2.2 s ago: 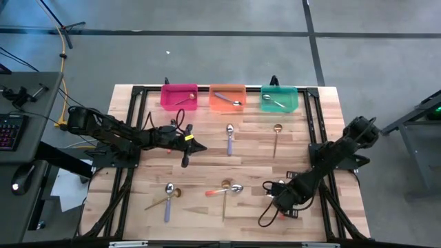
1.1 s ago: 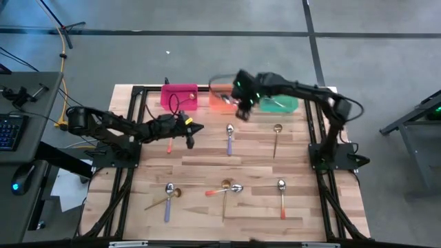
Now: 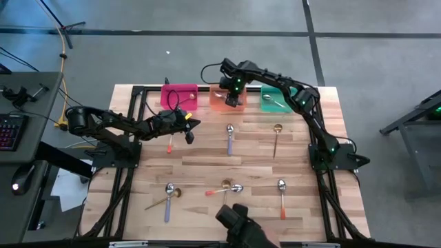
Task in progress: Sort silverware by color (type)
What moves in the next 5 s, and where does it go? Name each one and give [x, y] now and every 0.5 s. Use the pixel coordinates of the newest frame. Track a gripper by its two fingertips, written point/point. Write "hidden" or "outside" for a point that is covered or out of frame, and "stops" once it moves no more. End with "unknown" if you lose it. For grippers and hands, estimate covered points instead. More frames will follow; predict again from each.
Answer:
silver spoon with orange handle: [225, 190] [225, 190] [225, 190] [225, 190] [225, 190] [225, 190] [225, 190] [224, 188] [221, 186] [216, 181] [210, 156]
robot's left gripper: [201, 122]/[201, 122] [201, 123]/[201, 123] [202, 123]/[202, 123] [206, 145]/[206, 145] [207, 167]/[207, 172] [213, 180]/[213, 187] [218, 186]/[218, 193] [218, 185]/[218, 189] [215, 187]/[215, 188] [209, 184]/[209, 185] [208, 153]/[208, 154]
robot's right gripper: [230, 101]/[231, 97] [226, 92]/[226, 91] [215, 101]/[215, 101] [228, 122]/[228, 122] [233, 124]/[233, 124] [233, 123]/[233, 123] [233, 126]/[233, 126] [232, 132]/[232, 132] [232, 132]/[232, 132] [232, 132]/[232, 132] [232, 127]/[232, 127]

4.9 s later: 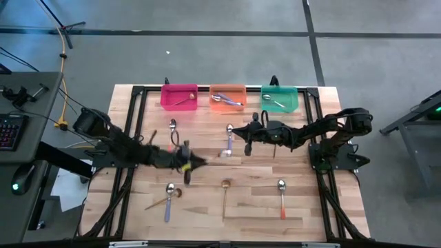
silver spoon with orange handle: [209, 159] [210, 142] [211, 125] [212, 114] [225, 106] [251, 96] [263, 97] [276, 98] stops
robot's left gripper: [208, 160]/[208, 162] [210, 129]/[210, 130] [212, 118]/[212, 119] [212, 116]/[212, 117] [212, 115]/[212, 120] [212, 118]/[213, 123] [212, 118]/[213, 123] [212, 118]/[213, 123] [212, 122]/[212, 126] [201, 144]/[201, 144] [176, 170]/[177, 172]
robot's right gripper: [232, 130]/[232, 130] [234, 115]/[234, 115] [221, 114]/[221, 111] [212, 111]/[213, 106] [217, 104]/[217, 104] [252, 94]/[252, 94] [270, 94]/[270, 94] [272, 95]/[272, 95] [271, 91]/[272, 90] [253, 97]/[253, 97] [246, 106]/[246, 106]

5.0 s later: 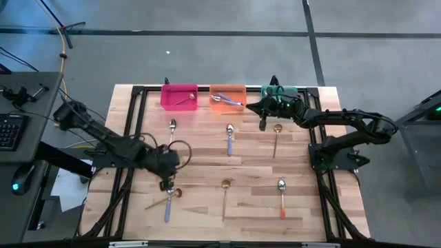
slender gold spoon: [165, 199] [165, 199] [165, 199] [165, 198] [168, 178] [179, 129] [179, 118] [179, 107] [179, 99] stops
robot's left gripper: [176, 170]/[177, 172] [163, 190]/[165, 196] [163, 195]/[165, 202] [162, 197]/[162, 197] [171, 179]/[171, 179] [182, 121]/[182, 121] [178, 94]/[178, 94] [177, 95]/[177, 96] [179, 94]/[180, 96] [188, 95]/[188, 95] [203, 114]/[203, 114]
robot's right gripper: [246, 106]/[246, 106] [247, 104]/[247, 104] [247, 104]/[247, 104] [247, 104]/[247, 104] [247, 104]/[247, 104] [247, 104]/[247, 104] [247, 104]/[247, 104] [247, 104]/[247, 104] [247, 104]/[247, 104] [247, 108]/[247, 108] [258, 119]/[260, 118]

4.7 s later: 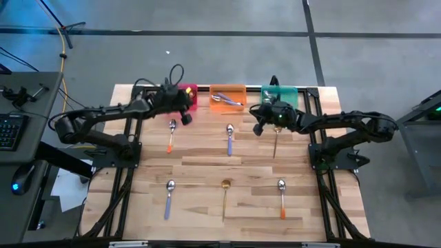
slender gold spoon: [276, 140] [276, 140] [276, 140] [277, 139] [275, 137] [256, 131] [238, 121] [226, 125] [221, 123] [204, 103] [185, 93]
robot's left gripper: [195, 103]/[195, 103] [203, 117]/[203, 117] [206, 120]/[206, 120] [206, 118]/[206, 118] [207, 119]/[207, 119] [209, 120]/[209, 121] [220, 123]/[219, 128] [227, 121]/[227, 128] [227, 124]/[227, 124] [212, 105]/[212, 105] [183, 89]/[183, 89]
robot's right gripper: [249, 111]/[249, 111] [262, 122]/[265, 120] [273, 129]/[278, 128] [275, 134]/[279, 134] [275, 133]/[275, 133] [250, 124]/[250, 124] [236, 116]/[236, 116] [223, 120]/[223, 120] [219, 120]/[219, 120] [227, 105]/[227, 105] [234, 105]/[234, 105]

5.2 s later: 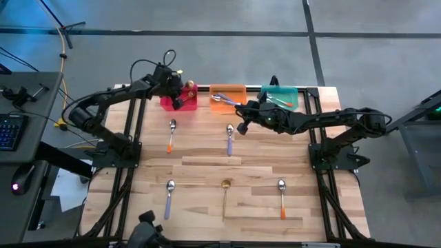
silver spoon with orange handle: [171, 136] [171, 136] [171, 136] [171, 136] [171, 136] [172, 136] [177, 135] [183, 133] [191, 131] [198, 129] [199, 127]
robot's left gripper: [182, 92]/[182, 92] [181, 94]/[182, 95] [183, 89]/[184, 90] [181, 111]/[181, 112] [169, 126]/[173, 129] [170, 132]/[174, 134] [173, 133]/[173, 133] [195, 127]/[195, 127] [201, 125]/[201, 125] stops
robot's right gripper: [235, 106]/[235, 106] [236, 107]/[236, 107] [237, 109]/[237, 109] [245, 113]/[245, 113] [246, 112]/[246, 112] [246, 112]/[246, 112] [246, 112]/[246, 112] [242, 119]/[242, 119] [216, 134]/[217, 129] [195, 132]/[196, 126] [195, 131]/[196, 130]

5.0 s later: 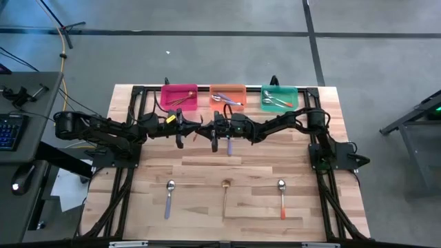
silver spoon with orange handle: [199, 127] [207, 119] [267, 94] [277, 97] [277, 100] stops
robot's right gripper: [195, 131]/[196, 130] [205, 122]/[205, 122] [269, 98]/[269, 97] [282, 97]/[282, 97] [282, 100]/[282, 100] [282, 90]/[284, 88] [255, 110]/[255, 109] [236, 126]/[237, 125] [227, 132]/[232, 130] [229, 132]/[231, 131] [227, 129]/[227, 129]

